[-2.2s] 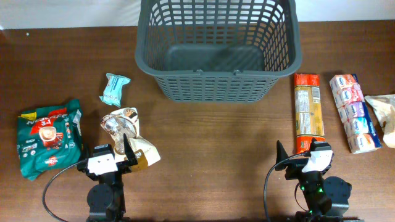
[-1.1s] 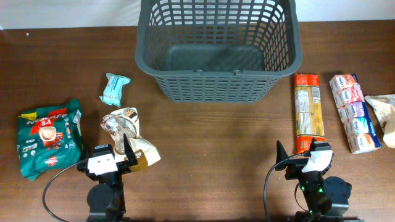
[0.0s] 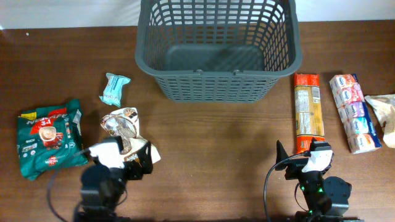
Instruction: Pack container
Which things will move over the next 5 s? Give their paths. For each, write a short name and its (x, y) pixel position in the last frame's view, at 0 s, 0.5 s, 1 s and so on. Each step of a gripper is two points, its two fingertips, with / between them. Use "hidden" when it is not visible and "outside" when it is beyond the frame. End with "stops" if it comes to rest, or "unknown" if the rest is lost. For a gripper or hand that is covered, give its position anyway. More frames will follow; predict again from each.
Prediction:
green coffee bag: (50, 139) (50, 139) (50, 139) (50, 139) (50, 139) (50, 139) (50, 139) (50, 138) (50, 122) (59, 78) (116, 36)
robot's left gripper: (118, 145)/(147, 142) (95, 116)/(133, 111) (70, 145)/(109, 134) (46, 137)/(79, 124) (54, 134)/(84, 127) (53, 144)/(82, 137) (48, 142)/(75, 134) (60, 141)/(62, 140) (64, 138)/(64, 138) (52, 92)/(52, 92) (113, 7)/(113, 7)

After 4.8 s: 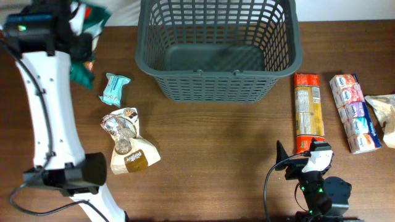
green coffee bag: (75, 42) (177, 26) (217, 38) (221, 56) (223, 62) stops
cream and brown pouch: (129, 141) (129, 141) (129, 141) (129, 141) (129, 141) (129, 141) (129, 141) (129, 141) (126, 132) (116, 89) (149, 37)
robot's left gripper: (75, 44)/(75, 44) (186, 15)/(186, 15) (208, 37)/(209, 39) (144, 15)/(174, 35) (64, 80)/(92, 74) (100, 125)/(126, 118) (111, 139)/(136, 131) (115, 136)/(135, 130) (127, 134)/(128, 134) (96, 77)/(97, 77) (159, 3)/(159, 4)

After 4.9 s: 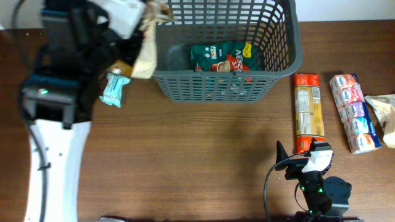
cream and brown pouch: (137, 41) (197, 25) (206, 44) (212, 55) stops
small teal packet: (114, 90) (114, 90) (114, 90) (114, 90) (114, 90) (114, 90) (106, 85) (145, 62) (197, 34) (199, 50) (183, 58)
robot's left gripper: (136, 15)/(137, 16) (205, 8)/(205, 9) (198, 20)/(209, 32) (85, 32)/(111, 36) (98, 79)/(118, 80) (108, 90)/(127, 92) (112, 93)/(113, 93) outside (202, 15)/(203, 17) (199, 31)/(206, 44) (170, 2)/(192, 23)

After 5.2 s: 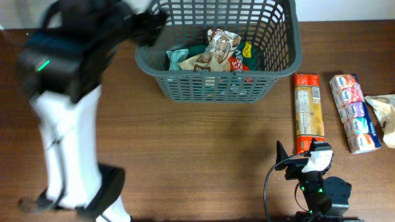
orange spaghetti pack: (309, 115) (309, 115) (309, 115) (309, 115) (309, 115) (311, 114) (320, 100) (330, 87) (290, 62) (247, 36) (224, 39)
robot's left gripper: outside/(162, 11) (47, 35)/(96, 38) stops
robot's right gripper: (279, 142)/(310, 139) (275, 145)/(306, 140) (298, 136)/(336, 133) (322, 92)/(359, 99) (309, 107)/(337, 114) (295, 113)/(321, 118) (302, 114)/(312, 117) (322, 91)/(324, 92) (310, 42)/(314, 40) (241, 11)/(243, 7) (222, 40)/(223, 37)

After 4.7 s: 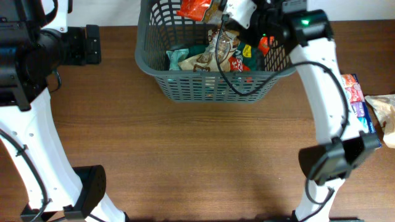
orange spaghetti pack: (226, 24) (222, 52) (223, 59) (225, 59) (225, 59) (225, 59) (225, 59) (225, 59) (224, 61) stops
multicolour tissue multipack: (355, 113) (355, 113) (355, 113) (355, 113) (355, 113) (337, 95) (306, 63) (276, 32) (246, 32) (224, 48) (232, 49)
robot's right gripper: (226, 24)/(227, 20) (218, 47)/(223, 35) (262, 11)/(280, 0) (370, 49)/outside (347, 89)/(370, 91) (341, 104)/(356, 105) (341, 83)/(344, 84) (312, 2)/outside (210, 32)/(211, 29) (207, 52)/(213, 41) (223, 5)/outside

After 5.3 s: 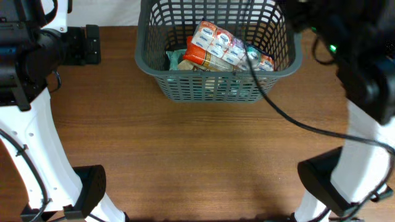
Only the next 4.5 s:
plain beige pouch: hidden (386, 119) (386, 119) (386, 119) (386, 118) (389, 96) (392, 60) (317, 15) (255, 15) (247, 33)
robot's right gripper: outside (394, 6)/outside outside (390, 118)/outside (381, 128)/outside (389, 127)/(390, 127) (391, 66)/(391, 67) outside (256, 15)/(257, 15) (247, 42)/(265, 34)

